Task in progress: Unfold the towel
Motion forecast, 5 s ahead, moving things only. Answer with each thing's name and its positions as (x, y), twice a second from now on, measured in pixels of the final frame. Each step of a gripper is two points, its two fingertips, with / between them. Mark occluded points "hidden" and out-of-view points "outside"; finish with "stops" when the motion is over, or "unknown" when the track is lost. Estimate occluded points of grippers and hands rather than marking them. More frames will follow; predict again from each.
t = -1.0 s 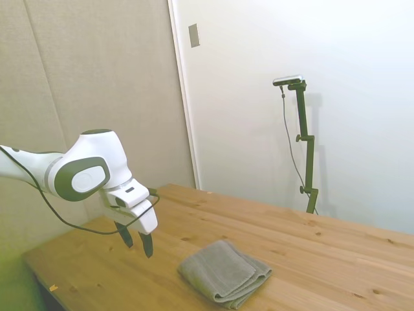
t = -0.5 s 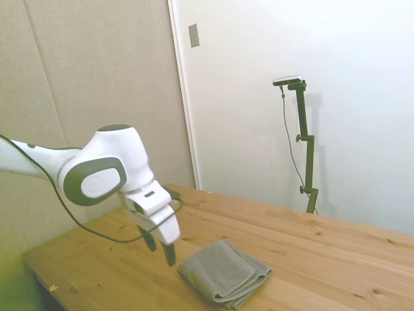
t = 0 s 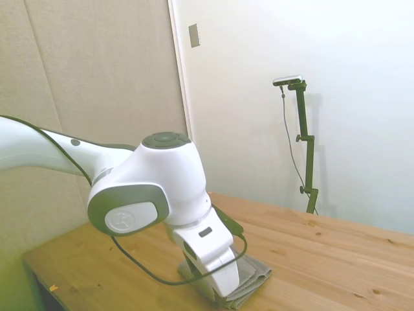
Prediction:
gray towel: (224, 273) (224, 273) (224, 273) (224, 273) (224, 273) (224, 273) (224, 273) (220, 261) (214, 259) (210, 262) (209, 264)
gripper: (222, 303)/(200, 276) outside/(223, 286) (229, 310)/(211, 277) outside/(212, 280) (226, 306)/(215, 287) (221, 302)/(218, 297) (220, 282)/(220, 282) (208, 225)/(208, 225) (179, 200)/(179, 200) (171, 203)/(171, 203) (178, 202)/(169, 199)

